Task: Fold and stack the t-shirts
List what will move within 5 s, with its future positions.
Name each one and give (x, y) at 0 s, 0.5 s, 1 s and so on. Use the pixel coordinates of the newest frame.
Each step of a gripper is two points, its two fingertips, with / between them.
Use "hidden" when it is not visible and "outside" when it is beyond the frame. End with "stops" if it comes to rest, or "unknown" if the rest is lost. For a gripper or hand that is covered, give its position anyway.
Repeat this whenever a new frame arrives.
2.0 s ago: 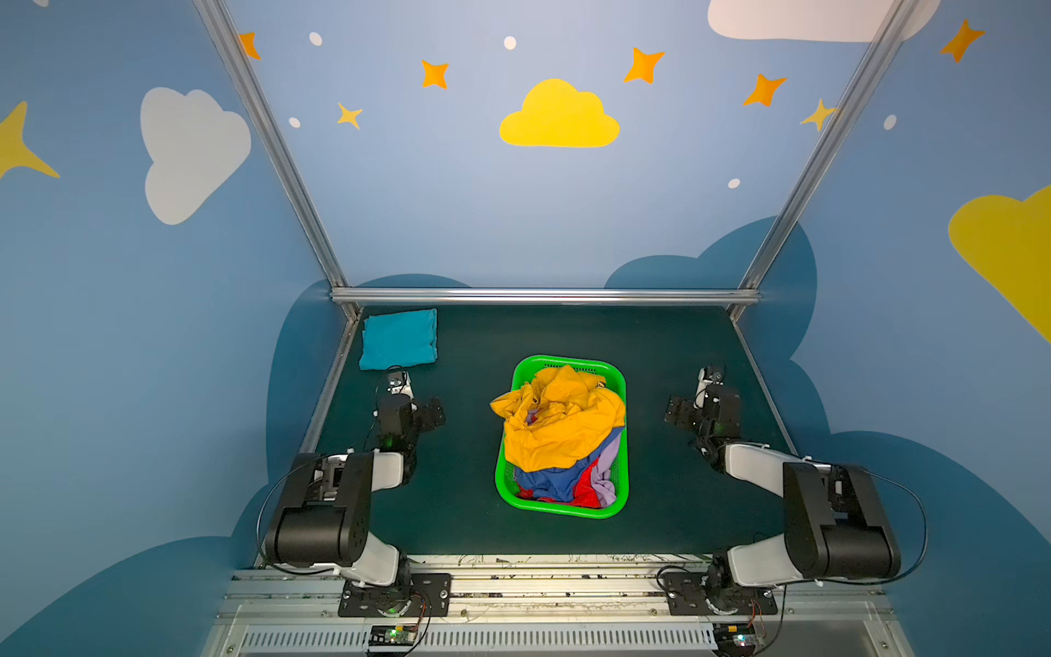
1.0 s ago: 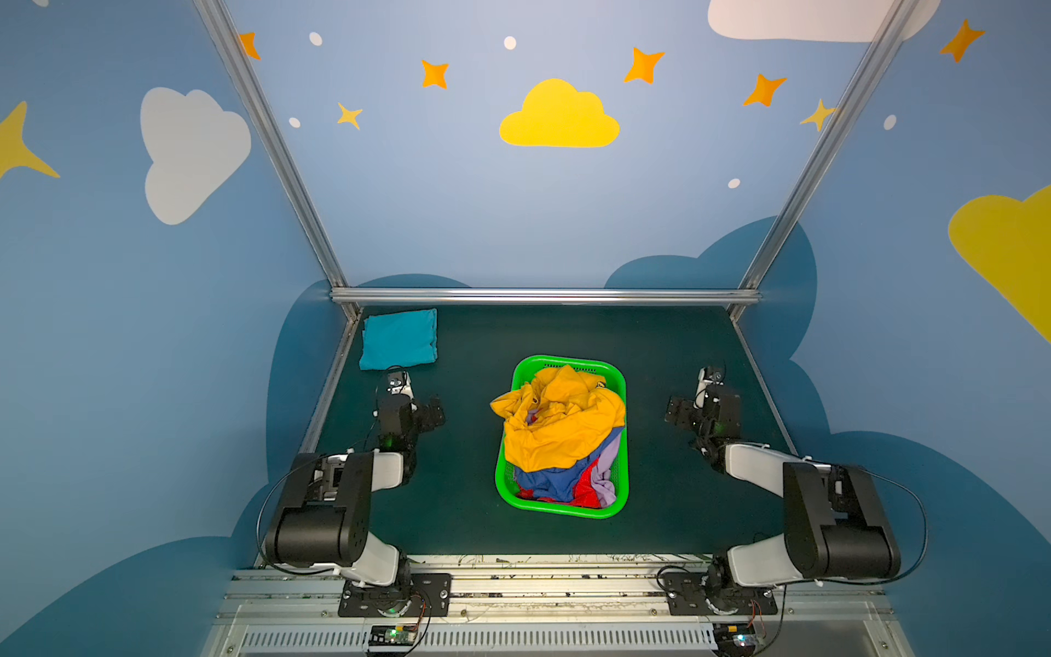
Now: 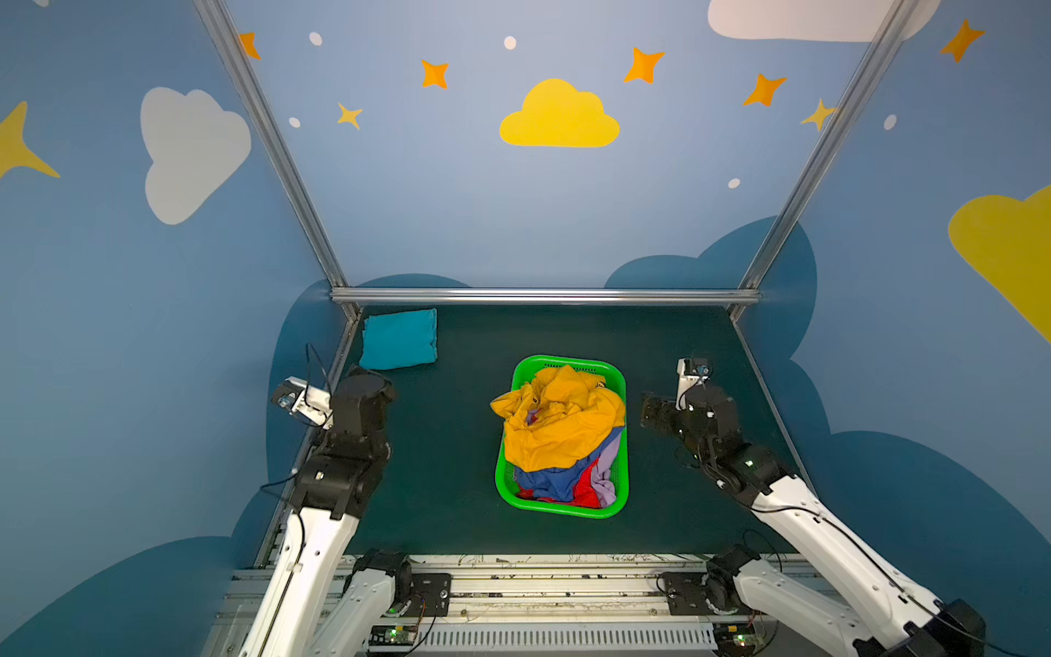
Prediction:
green plastic basket: (563, 435) (563, 435) (563, 435) (568, 434) (597, 422) (658, 379) (694, 347) (698, 339) stops
yellow printed t-shirt: (558, 416) (558, 416) (558, 416) (563, 414) (595, 399) (657, 360) (690, 327) (691, 318) stops
blue t-shirt: (558, 473) (558, 473) (558, 473) (562, 471) (589, 451) (643, 391) (680, 347) (689, 339) stops
red t-shirt: (573, 485) (573, 485) (573, 485) (576, 483) (596, 466) (638, 407) (670, 361) (679, 352) stops
lavender t-shirt: (604, 470) (604, 470) (604, 470) (607, 470) (625, 460) (657, 412) (673, 370) (675, 359) stops
robot's left gripper: (329, 409)/(360, 368) (416, 461)/(425, 452) (458, 485)/(479, 472) (486, 464)/(504, 453) (514, 422)/(535, 412) (471, 425)/(494, 411) (445, 436)/(467, 420) (451, 442)/(474, 426) (460, 437)/(484, 418) stops
robot's right gripper: (645, 393)/(688, 395) (635, 427)/(635, 427) (623, 423)/(643, 424) (614, 428)/(628, 431) (651, 430)/(653, 432) (701, 413)/(702, 416) (710, 378)/(711, 381) (710, 367)/(711, 370) (700, 349)/(711, 371) (701, 322)/(723, 338) (704, 335)/(719, 345)

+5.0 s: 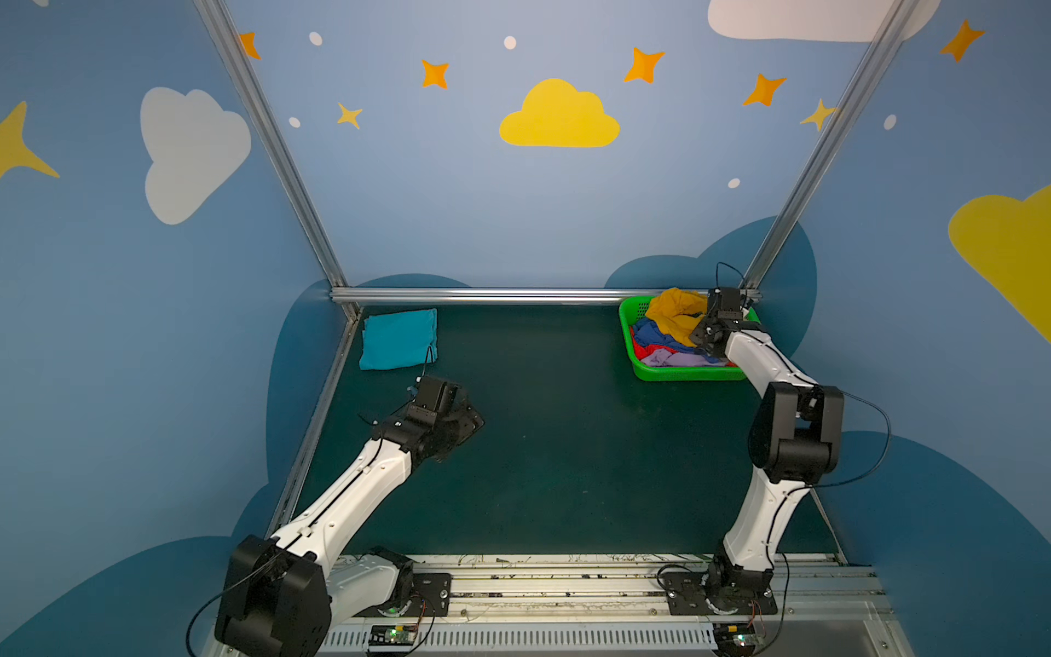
yellow printed t-shirt: (690, 317) (685, 296) (655, 307) (584, 379) (558, 417) (557, 417) (554, 416) (558, 410) (587, 413) (643, 397) (610, 373)
robot's left gripper: (453, 437)/(481, 417) (461, 433)/(488, 413) (459, 412)/(490, 389) (443, 414)/(475, 388) (490, 410)/(511, 398) (561, 395)/(596, 397) (563, 414)/(566, 415) (491, 362)/(495, 362) (417, 395)/(420, 395) (421, 327)/(436, 320) (446, 332)/(482, 318)
robot's right gripper: (704, 335)/(719, 345) (689, 271)/(690, 271) (680, 223)/(681, 223) (572, 374)/(592, 368) (647, 421)/(657, 422) (598, 410)/(626, 417) (595, 418)/(596, 418) (626, 375)/(626, 375) (691, 375)/(691, 375) (675, 317)/(675, 317) (623, 261)/(623, 261)

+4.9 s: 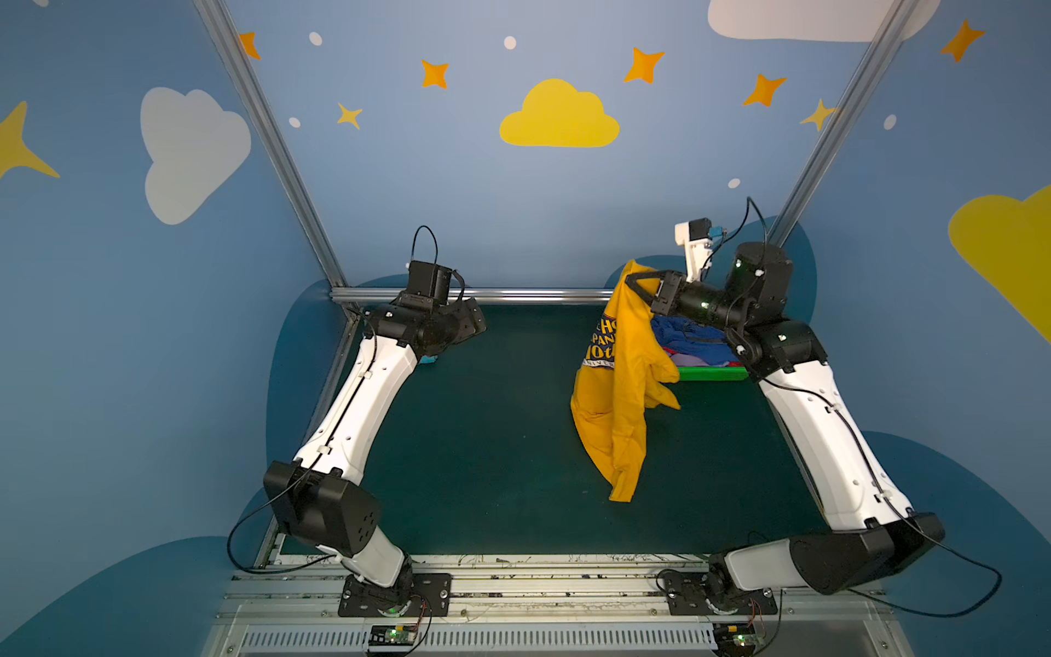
yellow printed t-shirt: (622, 376) (560, 358) (555, 390) (553, 402) (553, 400) (572, 395) (603, 389) (615, 430) (616, 434) (615, 434) (622, 424)
robot's left gripper: (445, 333)/(481, 319) (445, 324)/(482, 309) (461, 349)/(497, 337) (448, 373)/(481, 358) (434, 395)/(465, 377) (455, 400)/(484, 384) (483, 405)/(515, 390) (520, 421)/(552, 411) (543, 387)/(571, 377) (564, 386)/(573, 381) (572, 388)/(572, 388)
robot's right gripper: (627, 278)/(627, 278) (590, 251)/(590, 251) (593, 343)/(623, 343) (539, 463)/(570, 446) (536, 468)/(539, 467) (566, 363)/(566, 363) (660, 283)/(660, 283) (690, 336)/(698, 340) (588, 456)/(619, 450) (570, 471)/(587, 470) (634, 412)/(634, 412)

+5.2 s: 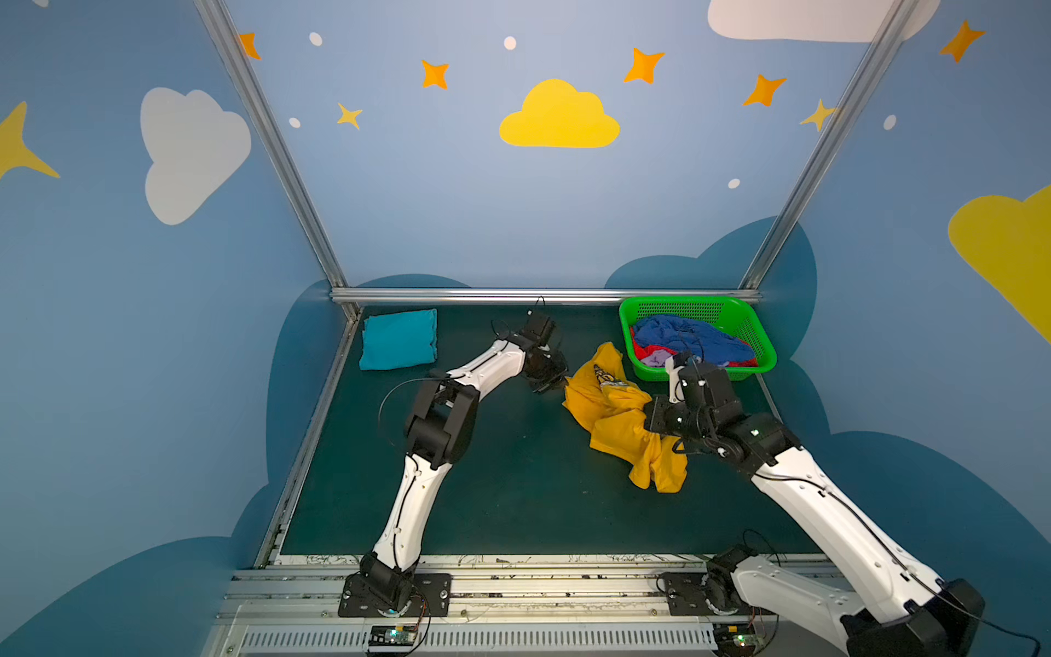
yellow printed t-shirt: (626, 419) (580, 358) (545, 373) (511, 391) (497, 399) (506, 389) (521, 370) (523, 402) (534, 437) stops
robot's left gripper: (566, 381)/(566, 381) (480, 295)/(480, 294) (460, 296)/(460, 296) (462, 309)/(462, 309) (448, 338)/(448, 338) (432, 311)/(432, 310) (403, 299)/(403, 299) (401, 328)/(401, 328) (446, 375)/(450, 371) (438, 408)/(456, 396) (456, 498)/(466, 492)
robot's right gripper: (646, 406)/(646, 406) (662, 345)/(662, 345) (637, 337)/(642, 339) (597, 414)/(603, 413) (554, 453)/(579, 452) (601, 395)/(602, 395) (665, 358)/(665, 358) (666, 384)/(666, 384) (632, 400)/(632, 400) (625, 391)/(625, 391) (638, 396)/(638, 396)

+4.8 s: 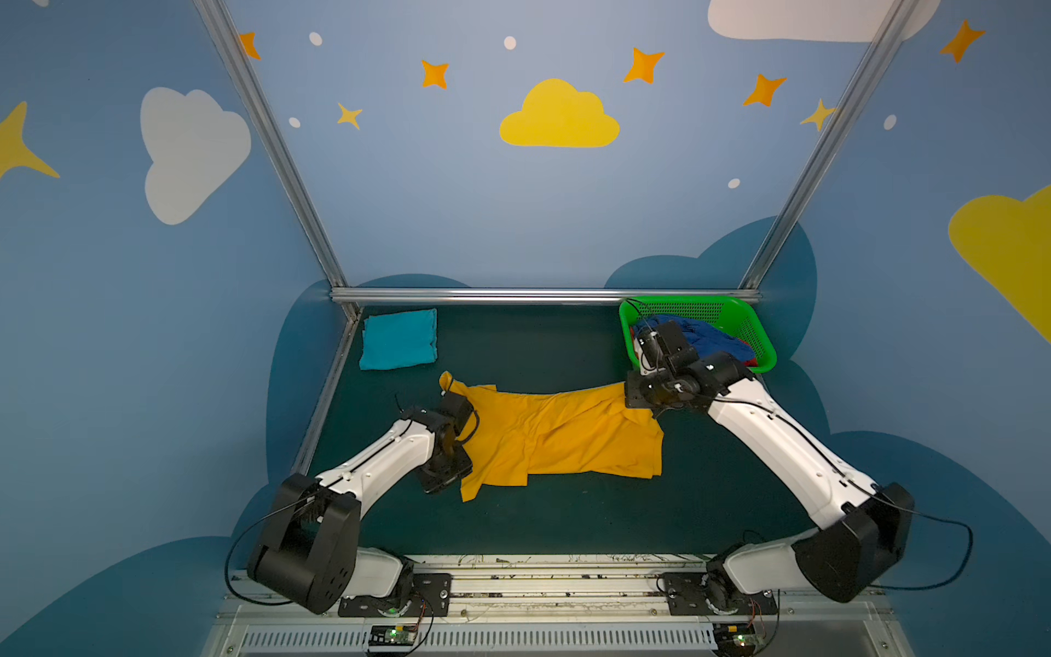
yellow printed t-shirt: (535, 435) (542, 434) (544, 434) (545, 434) (546, 434) (535, 397) (515, 335) (503, 309) (516, 371) (528, 337) (492, 255)
robot's left gripper: (443, 487)/(461, 477) (462, 508)/(472, 503) (468, 487)/(488, 477) (470, 477)/(496, 462) (483, 480)/(484, 479) (454, 357)/(454, 357) (436, 194)/(437, 194) (408, 274)/(409, 274) (417, 418)/(417, 417) (457, 293)/(457, 293) (372, 163)/(373, 163)
robot's right gripper: (633, 392)/(633, 392) (642, 396)/(642, 396) (640, 396)/(640, 396) (638, 396)/(639, 396) (638, 397)/(638, 397) (628, 364)/(628, 364) (621, 207)/(621, 207) (612, 291)/(612, 291) (616, 377)/(616, 377) (613, 280)/(614, 280) (635, 206)/(635, 206)

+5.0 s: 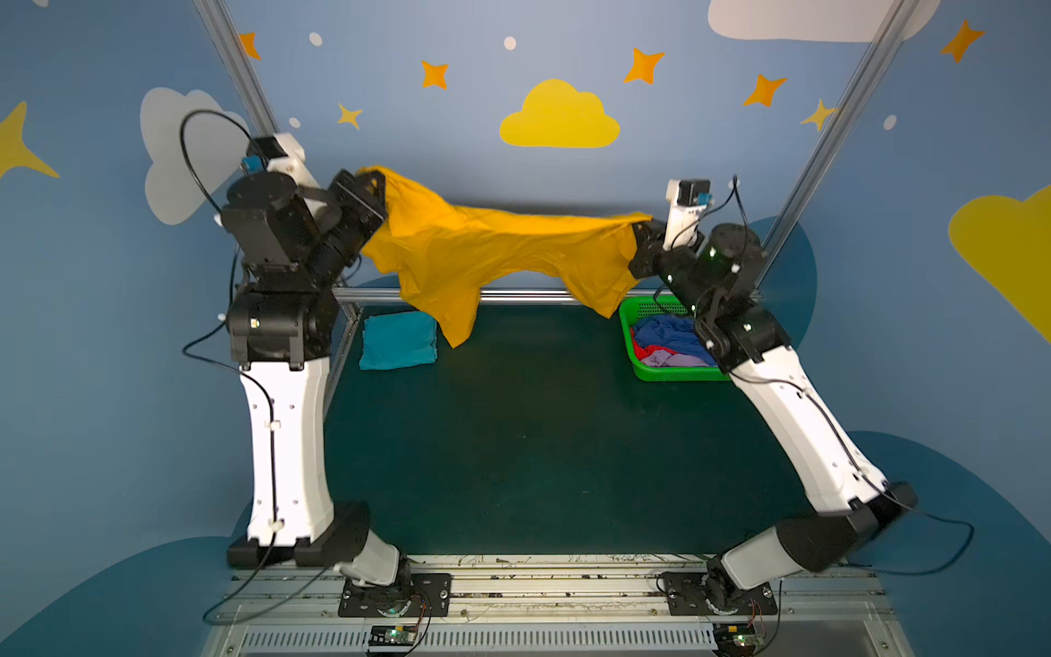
yellow printed t-shirt: (489, 250) (524, 374) (525, 420) (525, 424) (525, 424) (525, 424) (524, 420) stops
robot's left gripper: (375, 178)/(375, 178) (404, 433)/(405, 433) (393, 483)/(408, 463) (394, 453)/(407, 434) (413, 415)/(438, 396) (409, 427)/(427, 414) (409, 422)/(411, 420) (409, 422)/(417, 414) (419, 417)/(430, 408) (440, 487)/(465, 472) (452, 494)/(481, 481)
robot's right gripper: (635, 218)/(635, 218) (624, 402)/(624, 402) (631, 474)/(649, 472) (661, 446)/(661, 446) (638, 454)/(653, 456) (632, 495)/(660, 504) (645, 478)/(645, 478) (672, 466)/(695, 481) (656, 519)/(669, 523) (644, 498)/(663, 505) (661, 497)/(661, 497)

